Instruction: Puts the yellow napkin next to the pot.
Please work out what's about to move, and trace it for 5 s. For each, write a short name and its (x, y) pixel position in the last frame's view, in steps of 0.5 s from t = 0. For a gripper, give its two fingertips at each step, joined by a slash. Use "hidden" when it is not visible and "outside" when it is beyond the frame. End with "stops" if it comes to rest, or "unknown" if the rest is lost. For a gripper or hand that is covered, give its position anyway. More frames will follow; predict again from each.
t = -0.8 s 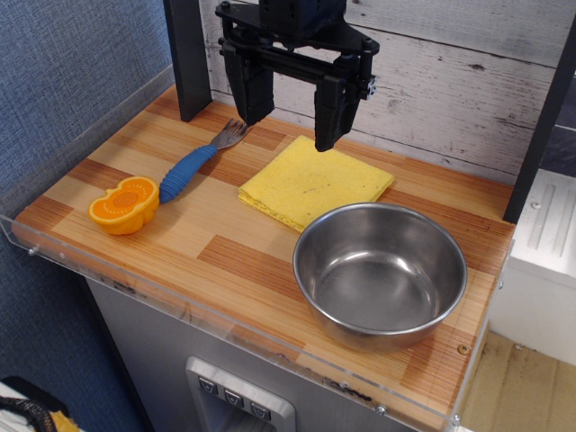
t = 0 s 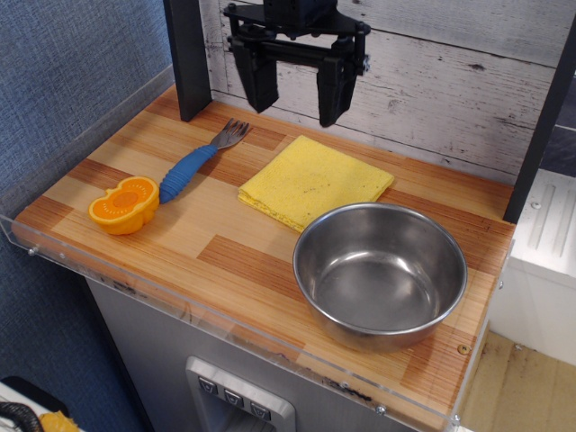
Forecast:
yellow napkin: (316, 185) (316, 185) (316, 185) (316, 185) (317, 185) (310, 192) (270, 227) (231, 262) (227, 269) stops
black robot gripper: (263, 110)/(329, 124) (271, 128)/(333, 144) (280, 146)/(336, 163) (287, 163)/(339, 181) (287, 172)/(336, 191) (277, 187)/(325, 207) (232, 225)/(283, 246) (186, 264)/(241, 286) (212, 196)/(271, 211) (212, 125)/(275, 138) (194, 92)/(258, 108)

